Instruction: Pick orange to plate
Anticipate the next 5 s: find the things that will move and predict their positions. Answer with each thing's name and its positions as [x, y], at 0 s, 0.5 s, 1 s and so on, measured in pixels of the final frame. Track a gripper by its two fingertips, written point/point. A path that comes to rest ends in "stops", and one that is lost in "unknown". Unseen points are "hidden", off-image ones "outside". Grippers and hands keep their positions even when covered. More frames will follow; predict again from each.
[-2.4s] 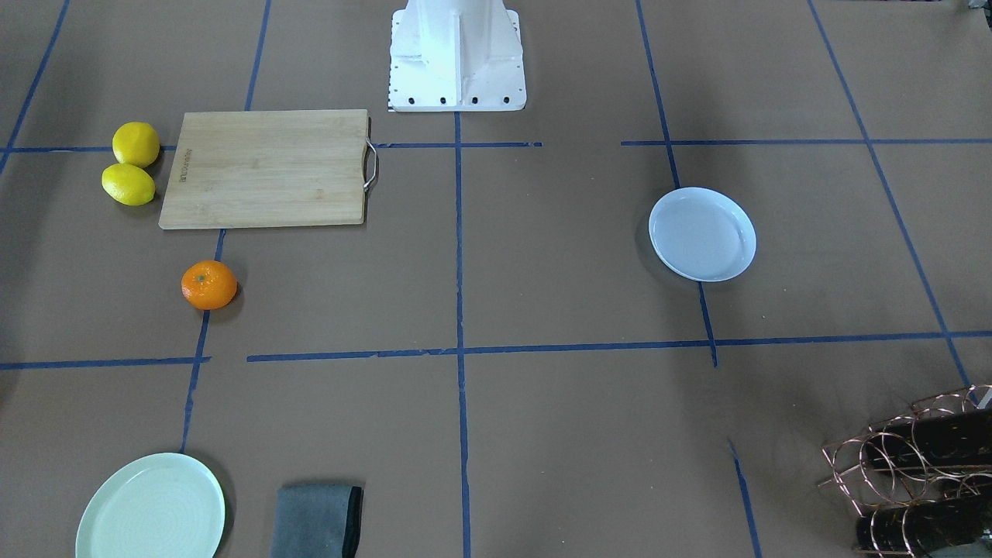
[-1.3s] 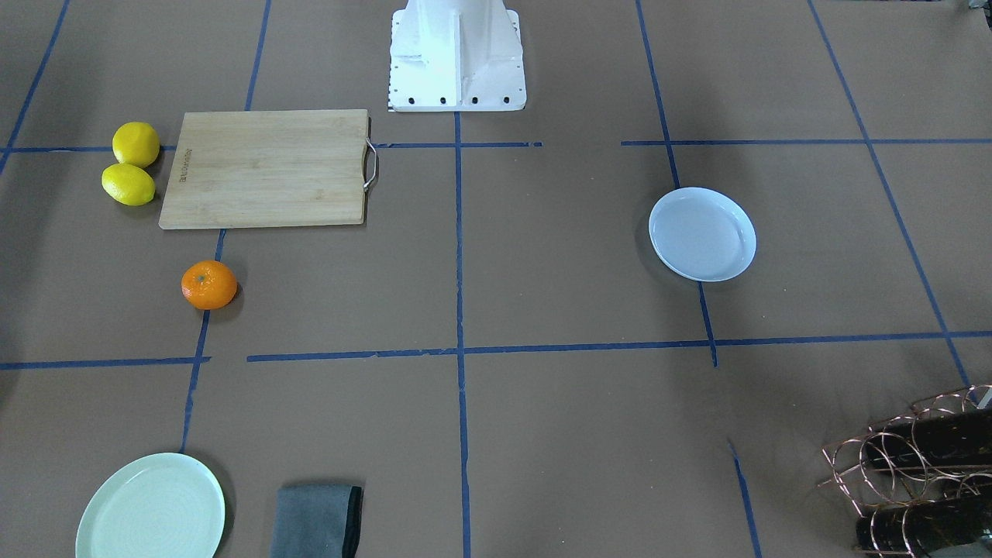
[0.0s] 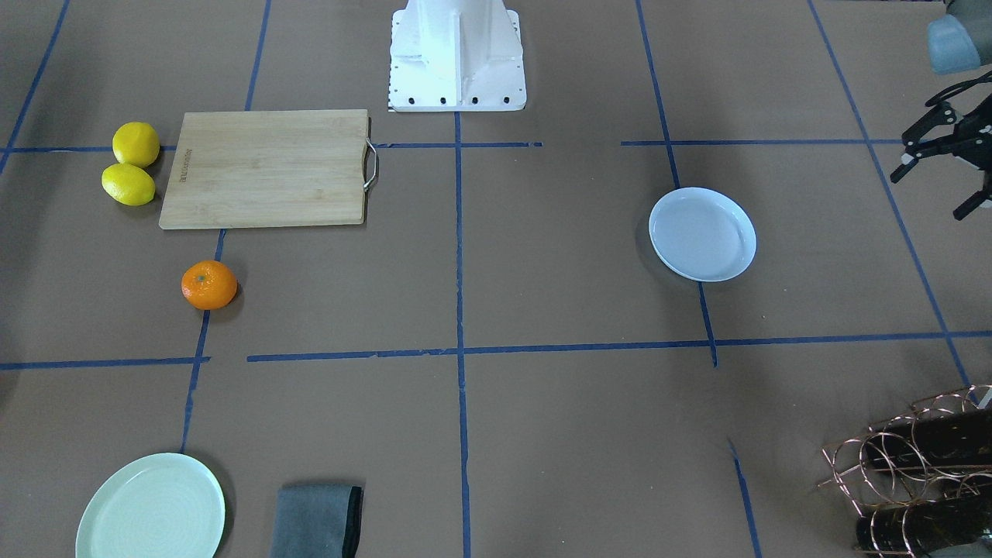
pale blue plate: [702, 234] [702, 234] [702, 234] [699, 238] [696, 242] [689, 244] [631, 250] [559, 263] [483, 280] [455, 283] [449, 284]
robot's left gripper: [921, 221]/[864, 191] [812, 241]/[776, 230] [771, 254]/[740, 249] [763, 256]/[732, 251] [759, 256]/[731, 252] [739, 253]/[738, 253] [694, 250]/[693, 250] [587, 279]/[585, 278] [514, 286]/[512, 286] [514, 287]/[496, 284] [605, 284]/[550, 266]

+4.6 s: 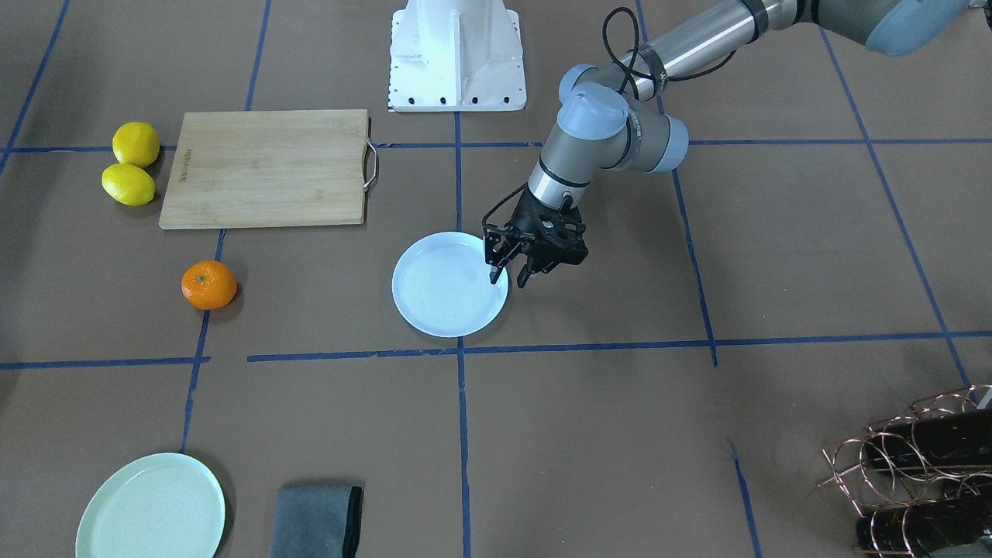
orange: [209, 285] [209, 285] [209, 285] [209, 285] [209, 285] [209, 285] [209, 285] [209, 285] [226, 286] [247, 286] [268, 287]
robot's left gripper: [521, 288]/[496, 283] [639, 282]/[581, 261] [843, 263]/[779, 237] outside/[956, 205] outside outside stops
robot's right gripper: outside outside outside outside [43, 244]/outside [161, 269]/[92, 286] [216, 273]/[152, 283] [228, 276]/[166, 284] [234, 280]/[174, 288] [235, 283]/[186, 289] [287, 285]/[238, 291]

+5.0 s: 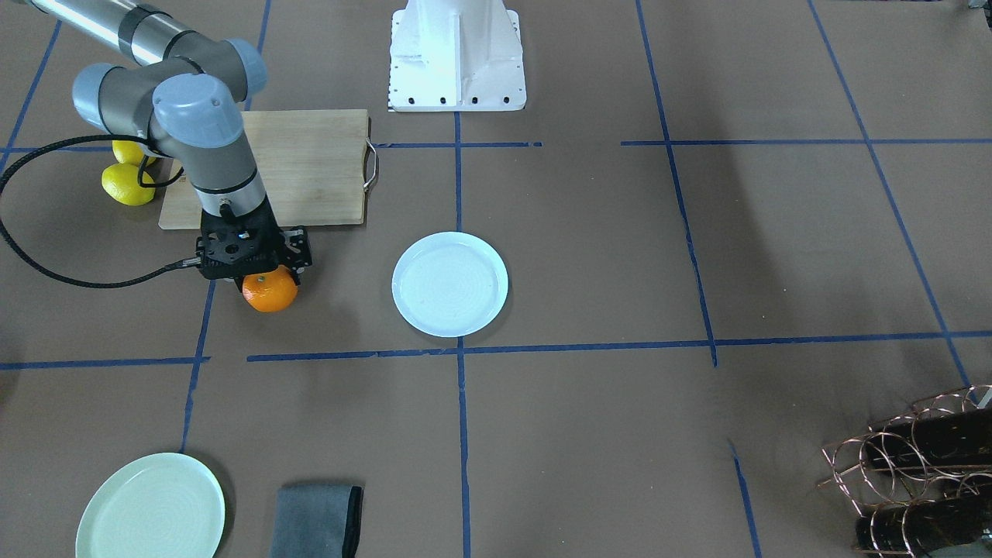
orange: [270, 287] [340, 285] [411, 283] [453, 282] stops
robot's right gripper: [295, 284]/[246, 290] [405, 282]/[357, 282] [467, 288]/[423, 283] [469, 285]/[426, 280] [477, 283]/[425, 277] [444, 299]/[384, 297] [276, 314]/[201, 329] [50, 293]/outside outside outside outside

